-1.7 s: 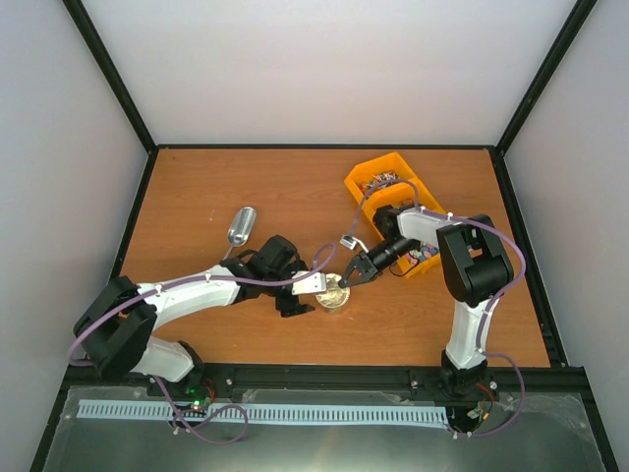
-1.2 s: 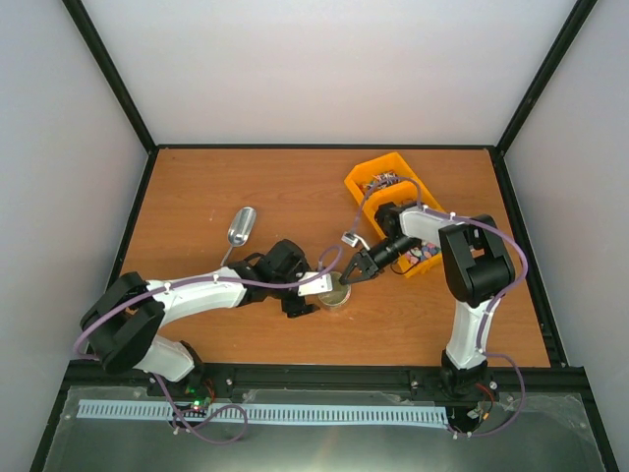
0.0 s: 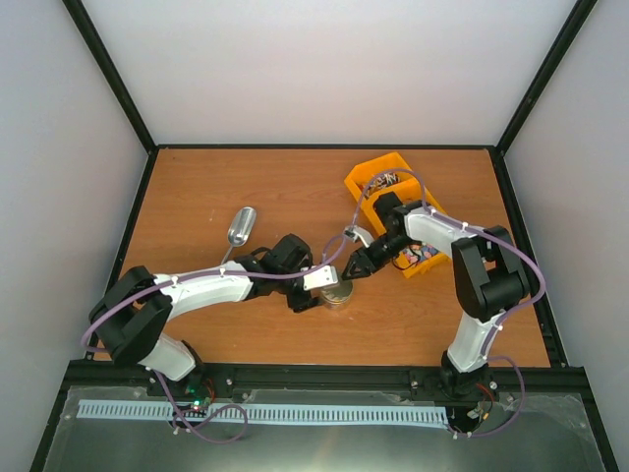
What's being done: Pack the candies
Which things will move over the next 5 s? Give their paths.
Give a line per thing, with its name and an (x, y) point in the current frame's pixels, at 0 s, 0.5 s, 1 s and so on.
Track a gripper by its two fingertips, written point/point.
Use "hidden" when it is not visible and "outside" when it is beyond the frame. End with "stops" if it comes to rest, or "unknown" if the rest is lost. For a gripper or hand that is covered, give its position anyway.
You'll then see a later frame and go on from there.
gold metal lid: (337, 287) (336, 287) (331, 285) (321, 282) (317, 281) stops
small clear jar: (336, 296) (336, 296) (331, 294) (321, 291) (317, 290) stops
robot's left gripper: (319, 279)/(324, 304) (317, 285)/(319, 302) (328, 285)/(329, 297) (308, 273)/(310, 283) (299, 263)/(305, 287) (303, 238)/(317, 273) (305, 244)/(317, 278) (307, 252)/(317, 280) (300, 266)/(307, 291) (301, 264)/(307, 298) (307, 267)/(313, 299)
robot's right gripper: (344, 278)/(351, 274) (344, 281)/(350, 277) (342, 283)/(348, 280) (329, 277)/(332, 276) (334, 235)/(347, 229) (347, 216)/(365, 193) (337, 289)/(351, 261) (327, 305)/(339, 275) (318, 307)/(327, 280) (311, 305)/(321, 276) (309, 302)/(318, 277)

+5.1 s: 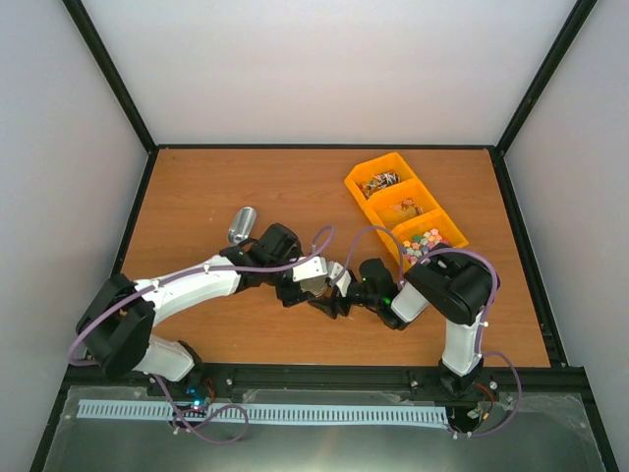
robot's left gripper: (308, 266)/(314, 298) (313, 280)/(312, 301) (313, 285)/(312, 295) (304, 284)/(303, 292) (298, 268)/(302, 302) (306, 263)/(314, 296) (310, 267)/(317, 294) (308, 260)/(314, 296) (307, 262)/(315, 297) (308, 267)/(314, 298) (309, 272)/(309, 304)

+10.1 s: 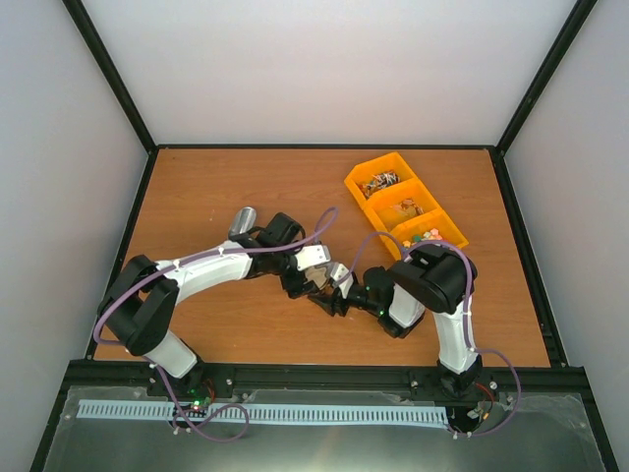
gold metal lid: (316, 273) (316, 275) (316, 275) (314, 281) (316, 281) (316, 283) (313, 290) (313, 292) (313, 294) (312, 295) (311, 300)
small clear jar: (316, 284) (316, 287) (316, 288) (316, 291) (317, 292) (316, 293) (314, 298) (314, 300) stops
robot's left gripper: (310, 263)/(318, 292) (312, 273)/(307, 305) (310, 266)/(319, 293) (311, 269)/(313, 299) (312, 277)/(308, 309) (312, 270)/(319, 299) (314, 282)/(308, 314) (312, 275)/(315, 306) (312, 271)/(320, 300) (314, 275)/(315, 307) (316, 285)/(306, 317)
robot's right gripper: (309, 296)/(319, 275) (308, 305)/(316, 282) (309, 302)/(322, 273) (309, 301)/(318, 279) (308, 314)/(317, 284) (309, 304)/(319, 279) (308, 315)/(314, 288) (308, 311)/(317, 282) (308, 304)/(318, 279) (307, 309)/(316, 282) (307, 317)/(312, 289)

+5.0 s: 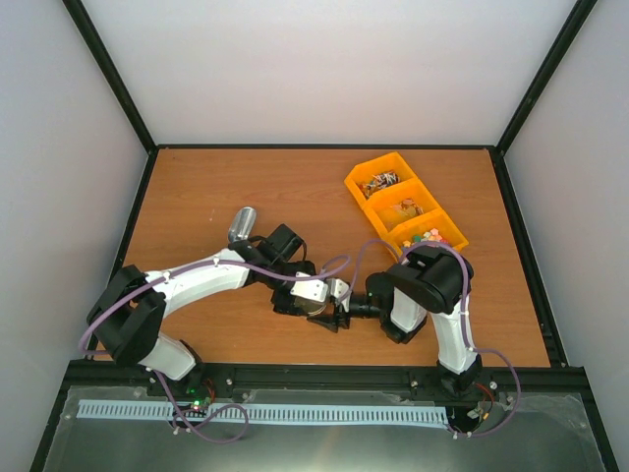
gold metal lid: (311, 300) (317, 290) (317, 279) (314, 286) (313, 292) (315, 288) (316, 286) (315, 291) stops
small clear jar: (313, 305) (316, 298) (317, 289) (315, 294) (314, 300) stops
robot's left gripper: (316, 285)/(306, 317) (315, 276)/(316, 308) (308, 268)/(319, 298) (311, 274)/(314, 306) (314, 279)/(311, 311) (314, 273)/(318, 304) (315, 274)/(318, 305) (317, 280)/(311, 311) (321, 282)/(309, 312) (319, 279)/(308, 309) (318, 277)/(310, 307)
robot's right gripper: (307, 317)/(312, 289) (308, 312)/(317, 282) (309, 301)/(318, 280) (309, 307)/(316, 285) (310, 314)/(316, 289) (307, 310)/(317, 281) (307, 308)/(316, 283) (308, 312)/(315, 286) (309, 315)/(316, 288) (311, 311)/(320, 276) (321, 301)/(331, 265)

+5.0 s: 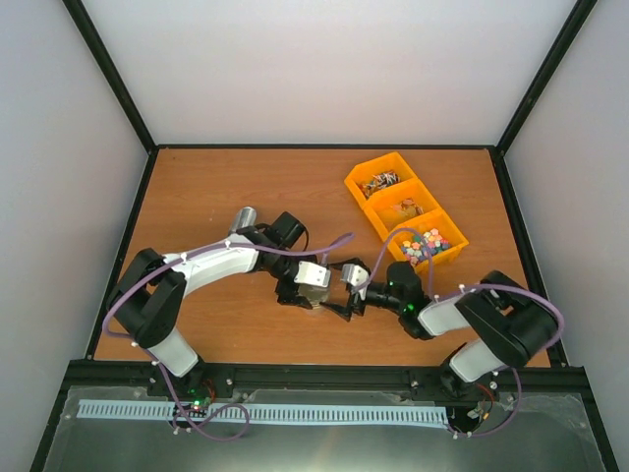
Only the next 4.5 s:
robot's left gripper: (318, 277)/(310, 307) (318, 275)/(314, 305) (323, 282)/(320, 312) (324, 275)/(325, 310) (314, 235)/(324, 272) (250, 190)/(277, 211) (211, 210)/(240, 220) (284, 261)/(290, 284) (308, 287)/(308, 289) (311, 296)/(311, 297)
robot's right gripper: (320, 302)/(331, 266) (333, 288)/(345, 253) (349, 256)/(370, 225) (355, 243)/(379, 215) (356, 210)/(382, 184) (410, 176)/(438, 168) (436, 193)/(460, 192) (384, 234)/(405, 220) (383, 245)/(404, 231) (383, 245)/(404, 230)

